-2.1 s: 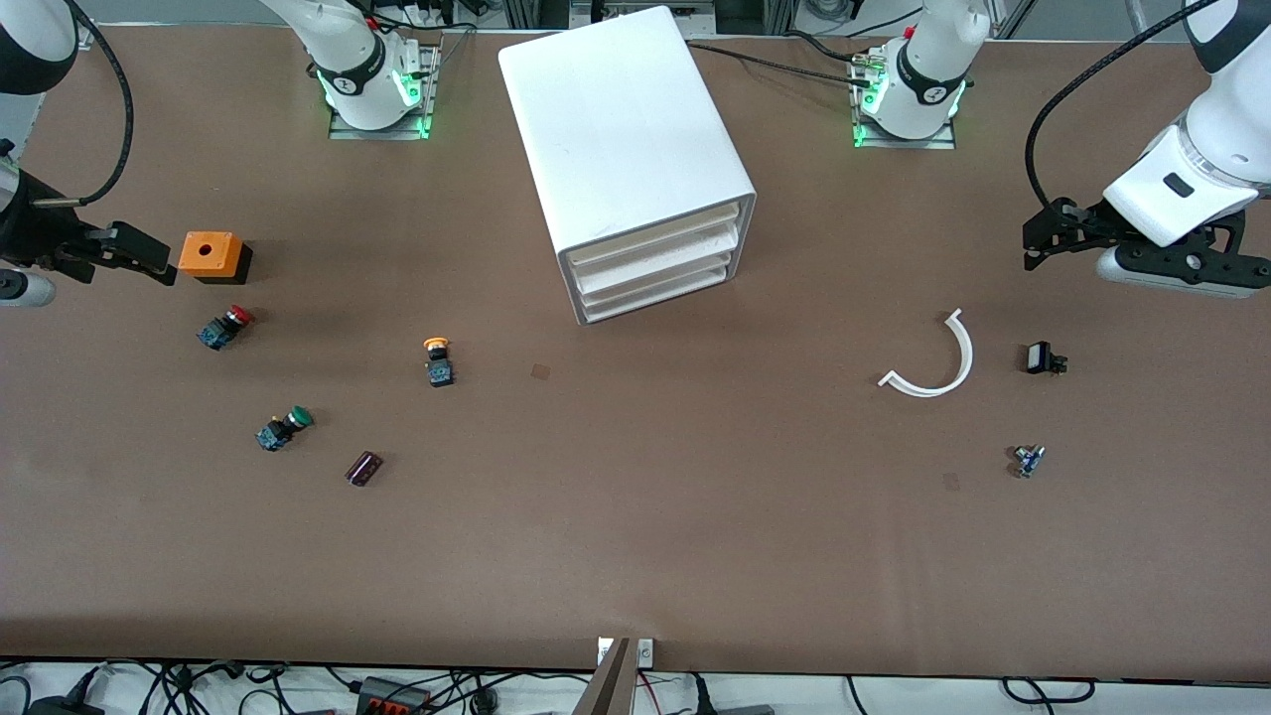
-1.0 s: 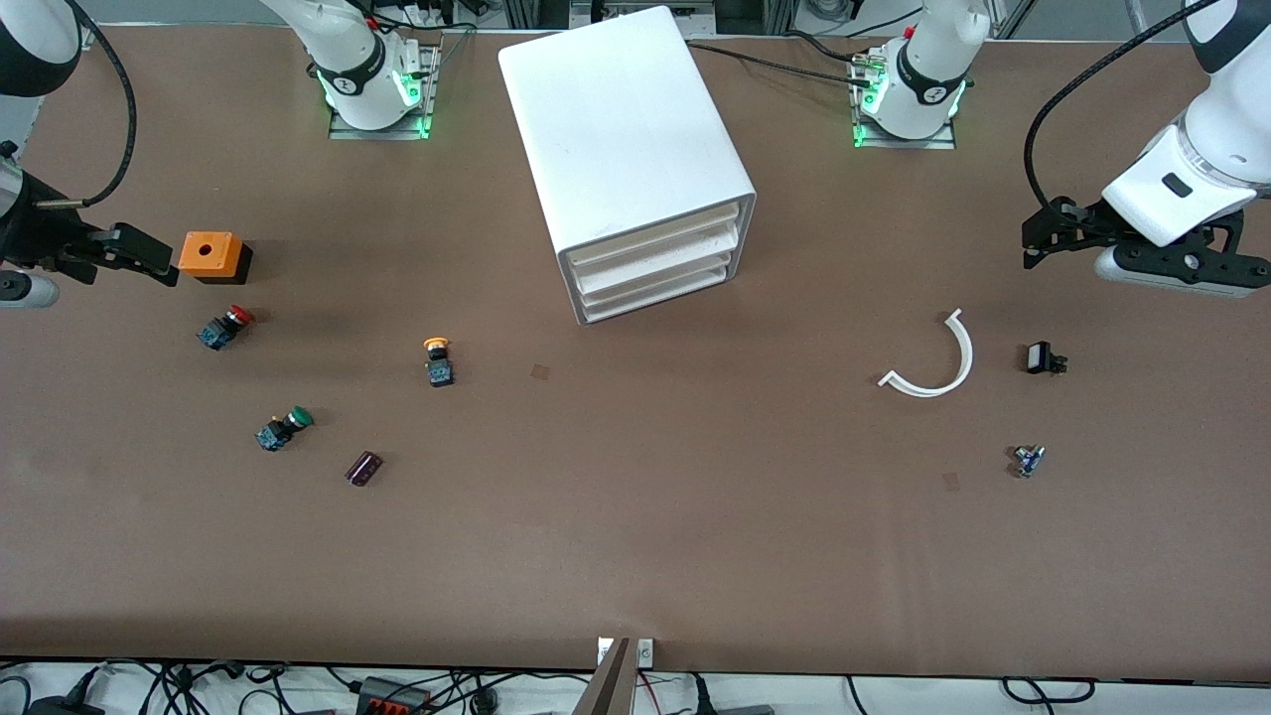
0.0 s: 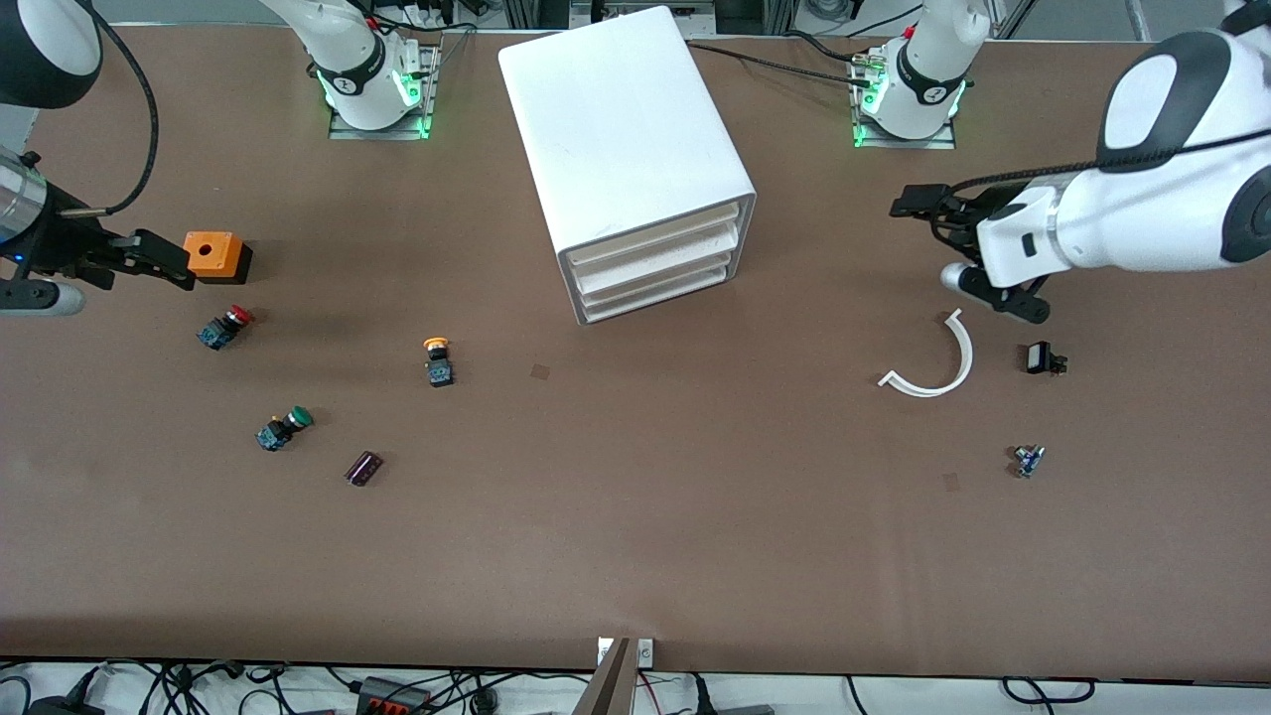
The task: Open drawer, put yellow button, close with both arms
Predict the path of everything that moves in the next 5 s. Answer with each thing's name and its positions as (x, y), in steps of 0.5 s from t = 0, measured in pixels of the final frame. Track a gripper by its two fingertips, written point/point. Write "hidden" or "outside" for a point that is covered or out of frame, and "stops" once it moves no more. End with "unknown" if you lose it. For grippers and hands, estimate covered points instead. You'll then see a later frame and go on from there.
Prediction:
yellow push button: (437, 362) (437, 362) (437, 362) (437, 362) (437, 362) (437, 362) (437, 362) (437, 362) (436, 362) (415, 372) (385, 377)
white drawer: (633, 165) (633, 165) (633, 165) (633, 165) (634, 168) (639, 180) (643, 193) (664, 249) (671, 272) stops
robot's left gripper: (893, 209)/(945, 235) (769, 246)/(804, 279) (727, 265)/(735, 301) (699, 248)/(701, 274) (679, 225)/(681, 243) (676, 226)/(677, 232) (688, 246)/(689, 251) (719, 317)/(720, 322) (726, 328)/(728, 337) (749, 324)/(758, 354) (808, 339)/(843, 374)
robot's right gripper: (115, 283)/(190, 284) (208, 314)/(276, 308) (295, 347)/(357, 336) (344, 367)/(401, 355) (383, 371)/(436, 357) (403, 373)/(454, 359) (411, 370)/(461, 357) (413, 367)/(458, 357) (426, 365)/(447, 360) (403, 374)/(427, 371) (372, 376)/(399, 378)

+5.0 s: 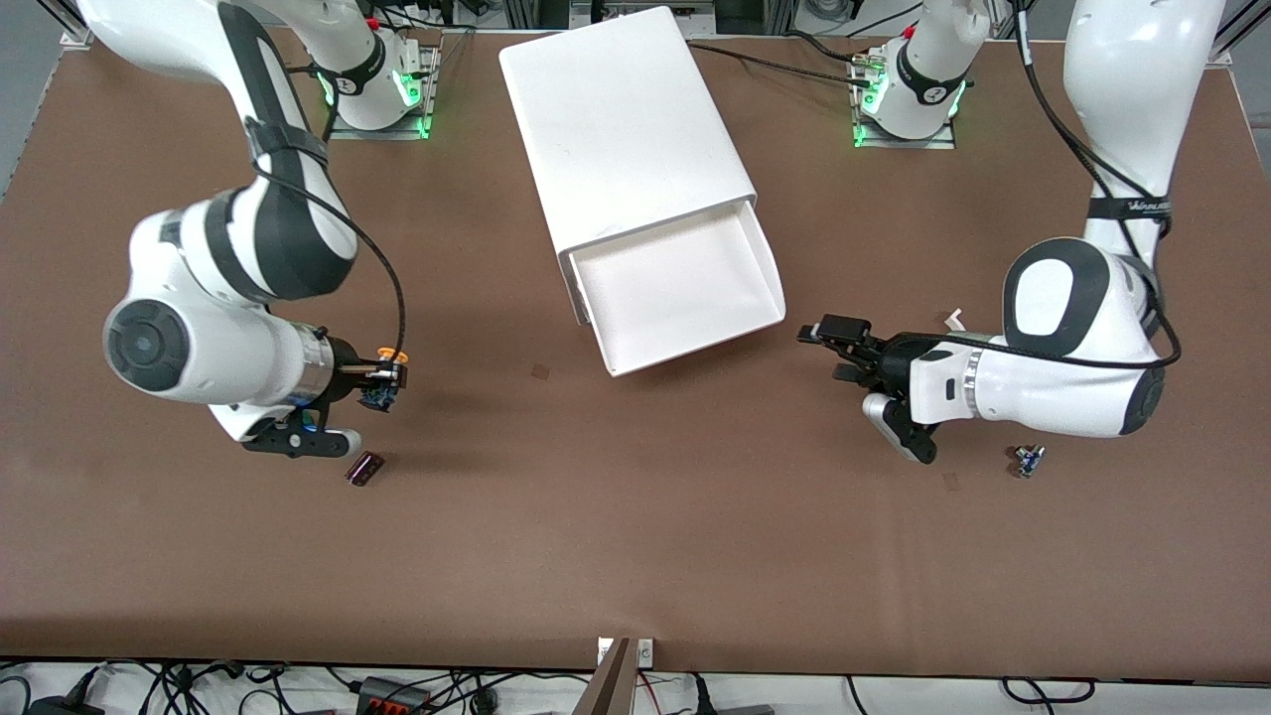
yellow push button: (385, 379) (451, 346) (564, 308) (642, 305) (674, 296) stops
robot's left gripper: (802, 336)/(835, 371) (889, 357)/(948, 392) (964, 360)/(1043, 393) (1044, 372)/(1133, 392) (1043, 375)/(1127, 390) (1045, 375)/(1129, 390) (1045, 375)/(1128, 390) (1044, 375)/(1128, 389) (1038, 376)/(1119, 383) (897, 409)/(968, 404) (779, 419)/(842, 403)
robot's right gripper: (372, 377)/(399, 379) (421, 343)/(445, 355) (556, 299)/(574, 320) (639, 293)/(652, 317) (672, 284)/(682, 308) (670, 289)/(680, 313) (669, 288)/(679, 317) (658, 279)/(676, 335) (612, 300)/(632, 359) (476, 318)/(518, 368) (333, 362)/(389, 398)

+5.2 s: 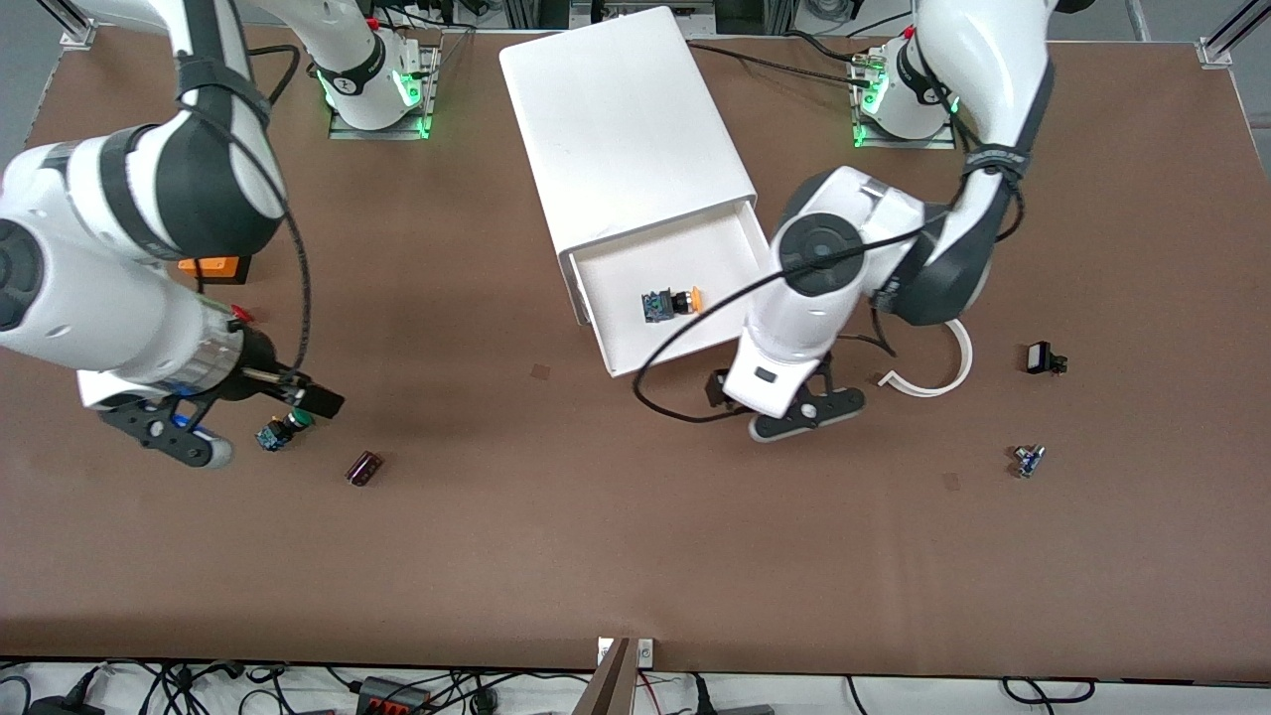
white drawer: (671, 272) (661, 244) (651, 215) (641, 186) (634, 169) stops
robot's left gripper: (729, 403)/(791, 385) (687, 380)/(747, 365) (661, 338)/(719, 324) (643, 292)/(701, 283) (637, 276)/(694, 266) (636, 265)/(693, 256) (637, 266)/(694, 257) (737, 345)/(802, 338) (906, 358)/(981, 367) (1015, 283)/(1095, 298) (1035, 262)/(1115, 273)
robot's right gripper: (277, 374)/(337, 404) (177, 386)/(241, 406) (93, 366)/(163, 381) (20, 344)/(100, 353) (38, 320)/(118, 327) (59, 287)/(137, 293) (73, 272)/(150, 277) (74, 273)/(151, 278) (77, 273)/(154, 278) (83, 274)/(160, 279) (87, 266)/(164, 270)

